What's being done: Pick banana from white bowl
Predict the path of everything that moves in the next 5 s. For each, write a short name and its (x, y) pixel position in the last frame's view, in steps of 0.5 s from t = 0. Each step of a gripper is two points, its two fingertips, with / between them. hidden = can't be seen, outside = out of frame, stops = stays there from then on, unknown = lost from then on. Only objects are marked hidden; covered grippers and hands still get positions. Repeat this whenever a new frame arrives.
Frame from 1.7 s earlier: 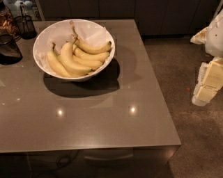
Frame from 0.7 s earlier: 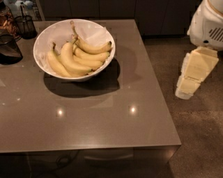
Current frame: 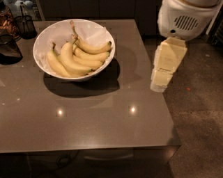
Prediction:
robot gripper: (157, 90)/(164, 28) (144, 85)/(154, 24) (124, 82)/(133, 23) (106, 79)/(114, 22) (102, 76)/(111, 21) (80, 76)/(90, 22) (71, 76)/(82, 26) (69, 75)/(82, 33) (70, 70)/(86, 49) (67, 70)/(83, 51) (63, 71)/(79, 53)

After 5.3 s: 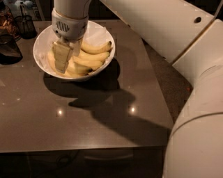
yellow banana: (71, 60) (71, 60) (71, 60) (71, 60) (71, 61) (71, 62) (72, 61) (71, 60) (74, 57) (75, 54) (75, 54)
robot gripper: (60, 72)/(76, 55) (61, 71)/(77, 55) (61, 70)/(78, 55) (61, 72)/(78, 57) (64, 72)/(78, 59) (67, 71)/(78, 61) (70, 70)/(79, 62) (69, 68)/(78, 60) (71, 61)/(78, 54) (71, 57)/(79, 51) (71, 57)/(78, 51)

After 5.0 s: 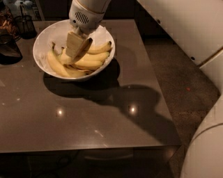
yellow banana: (75, 54) (78, 57) (81, 60) (83, 63) stops
robot gripper: (71, 57)/(78, 51) (68, 59)/(81, 46) (65, 62)/(84, 41) (63, 65)/(87, 39) (64, 69)/(90, 42) (65, 71)/(93, 45) (67, 72)/(97, 45) (72, 71)/(93, 52) (74, 72)/(92, 57) (74, 74)/(90, 60) (77, 72)/(87, 63)

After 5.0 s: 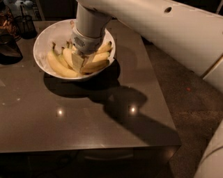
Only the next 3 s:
yellow banana: (83, 63) (83, 63) (84, 55) (84, 46) (82, 41) (86, 48) (89, 55)
robot gripper: (77, 72)/(87, 63) (77, 72)/(87, 63) (78, 64)/(87, 55) (79, 54)/(88, 46) (77, 50)/(86, 41) (81, 57)/(89, 48) (83, 65)/(92, 55)

